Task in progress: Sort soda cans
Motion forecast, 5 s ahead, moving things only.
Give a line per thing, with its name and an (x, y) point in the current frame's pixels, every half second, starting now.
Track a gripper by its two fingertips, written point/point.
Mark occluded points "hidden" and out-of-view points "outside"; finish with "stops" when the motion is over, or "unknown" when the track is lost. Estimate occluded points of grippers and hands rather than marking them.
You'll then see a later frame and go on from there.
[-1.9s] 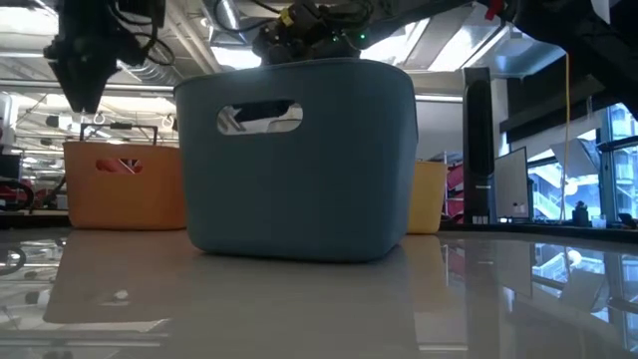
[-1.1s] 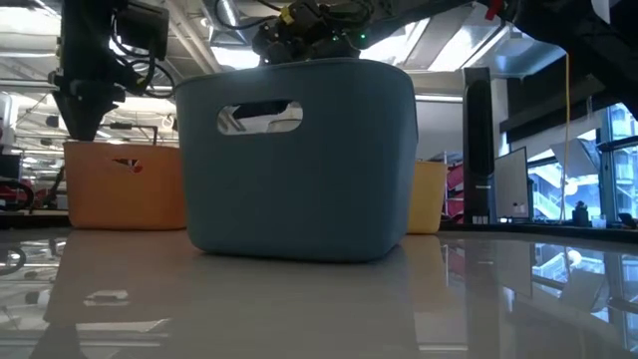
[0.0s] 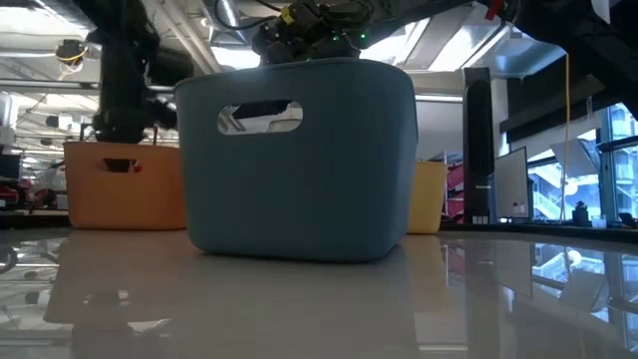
red soda can: hidden hidden hidden hidden hidden hidden hidden hidden (142, 167) (163, 101) (199, 51)
robot's left gripper: (117, 176)/(123, 178) (115, 195)/(121, 195) (120, 205)/(125, 203) (128, 208)/(134, 204) (140, 180)/(144, 177) (135, 171)/(141, 167) (125, 200)/(136, 196) (120, 220)/(131, 216) (133, 175)/(144, 170) (155, 113)/(163, 101) (195, 70)/(198, 49)
robot's right gripper: (232, 91)/(237, 107) (231, 90)/(236, 106) (229, 87)/(234, 103) (229, 85)/(234, 102) (229, 85)/(234, 103) (229, 86)/(234, 103) (230, 87)/(235, 104) (231, 88)/(235, 105) (230, 86)/(235, 103) (225, 61)/(233, 80) (210, 15)/(216, 49)

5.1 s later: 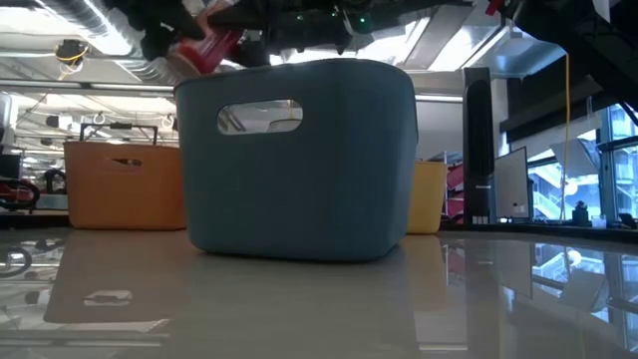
red soda can: (206, 42) (211, 44) (265, 36) (291, 36) (295, 35) (289, 28) (284, 23) (279, 20) (240, 40) (179, 73) (154, 110)
robot's left gripper: (202, 63)/(203, 41) (209, 58)/(210, 35) (196, 32)/outside (208, 49)/(213, 16) (223, 43)/(236, 27) (253, 24)/(270, 26) (261, 20)/(280, 26) (262, 21)/(278, 21) (240, 23)/(257, 19) (175, 56)/(193, 47) (137, 106)/(156, 101)
robot's right gripper: (209, 5)/(213, 41) outside/(206, 16) outside/(261, 9) (294, 10)/(290, 33) (296, 3)/(292, 31) outside/(289, 29) outside/(281, 21) outside/(280, 26) outside/(309, 13) outside/(313, 15) outside/(304, 29)

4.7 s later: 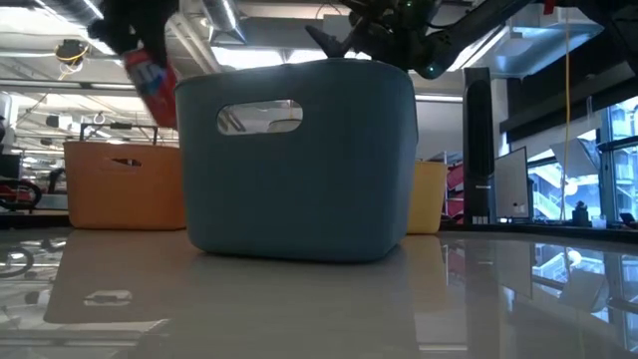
red soda can: (155, 86) (153, 126) (158, 167) hidden hidden hidden hidden hidden hidden hidden hidden
robot's left gripper: (147, 76)/(165, 67) (136, 127)/(153, 124) (153, 161)/(165, 160) (166, 175)/(179, 174) (171, 151)/(185, 147) (238, 129)/(253, 116) (247, 162)/(264, 151) (251, 163)/(268, 154) (243, 199)/(261, 194) (251, 185)/(265, 180) (227, 105)/(242, 89)
robot's right gripper: outside/(309, 16) outside/(303, 38) (320, 6)/(303, 44) (319, 12)/(303, 51) (319, 12)/(303, 51) (318, 13)/(302, 52) stops

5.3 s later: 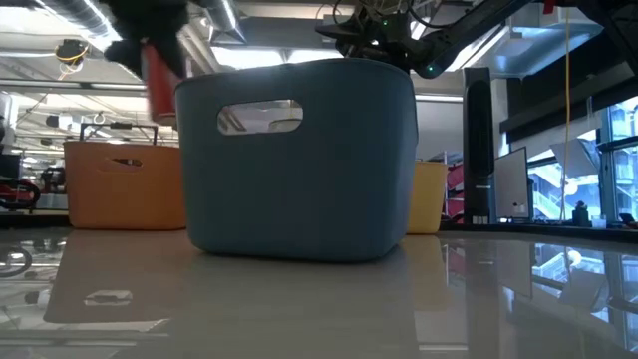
red soda can: (165, 84) (119, 120) (119, 173) (119, 181) stops
robot's left gripper: (167, 91)/(184, 77) (114, 120)/(136, 116) (109, 166)/(134, 168) (107, 180)/(137, 180) (106, 179)/(141, 180) (136, 120)/(164, 117) (203, 93)/(223, 74) (246, 134)/(269, 119) (273, 161)/(299, 149) (272, 171)/(297, 164) (286, 192)/(308, 184)
robot's right gripper: (317, 18)/(302, 57) (316, 19)/(302, 58) (315, 20)/(301, 59) (315, 20)/(301, 59) (315, 20)/(301, 59) (313, 22)/(301, 61) (325, 6)/(313, 50) (385, 87)/(395, 108) (443, 137)/(457, 145) (466, 170)/(482, 177) (438, 173)/(462, 178)

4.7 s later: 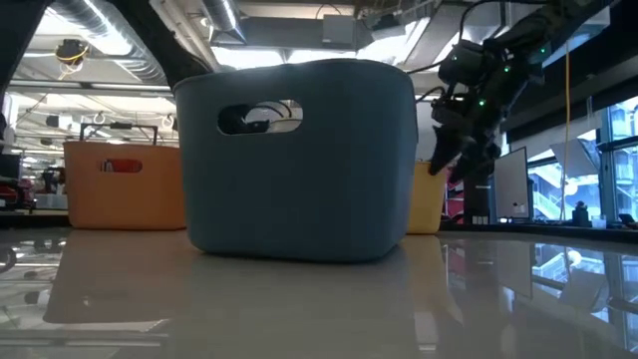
yellow plastic basket: (391, 196) (402, 195) (403, 193) (406, 193) stops
blue plastic basket: (297, 161) (297, 161) (297, 161) (297, 161) (297, 161) (297, 161) (297, 161) (274, 161) (232, 164) (209, 167) (207, 167)
robot's left gripper: (268, 183)/(293, 178) (298, 190)/(319, 181) (319, 187)/(338, 177) (336, 181)/(355, 166) (316, 147)/(333, 131) (244, 122)/(255, 98) (205, 101)/(215, 76) (204, 100)/(215, 74) (212, 105)/(224, 79) (220, 95)/(225, 64) (149, 51)/outside
robot's right gripper: (437, 168)/(458, 177) (451, 179)/(475, 176) (461, 171)/(485, 158) (443, 171)/(467, 158) (464, 147)/(488, 139) (477, 114)/(488, 138) (451, 143)/(450, 162) (382, 161)/(393, 174) (342, 152)/(359, 169) (318, 145)/(341, 155) (343, 124)/(364, 133)

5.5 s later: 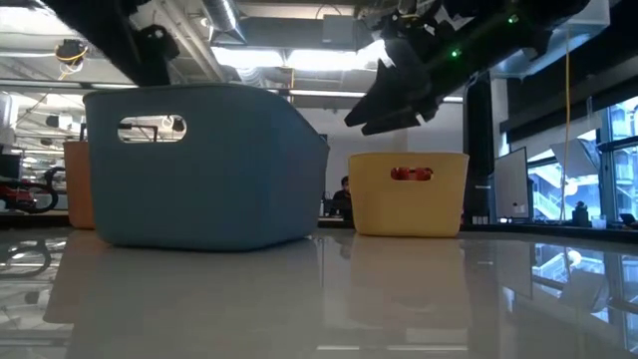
blue plastic basket: (204, 168) (226, 174) (247, 181) (260, 186) (269, 188) (278, 190) stops
robot's left gripper: (170, 104)/(132, 68) (204, 149)/(196, 138) (234, 159)/(244, 159) (244, 163)/(256, 168) (263, 161)/(276, 165) (272, 153)/(290, 150) (262, 88)/(269, 72) (224, 69)/(224, 66) (187, 62)/(187, 60) (170, 43)/(168, 40) (154, 57)/(150, 55)
robot's right gripper: (347, 113)/(365, 124) (357, 99)/(372, 112) (373, 65)/(389, 79) (377, 72)/(393, 84) (381, 79)/(395, 89) (381, 76)/(392, 91) (394, 20)/(396, 55) (450, 36)/(449, 44) (497, 34)/(496, 38) (515, 28)/(512, 33) (510, 55)/(508, 58)

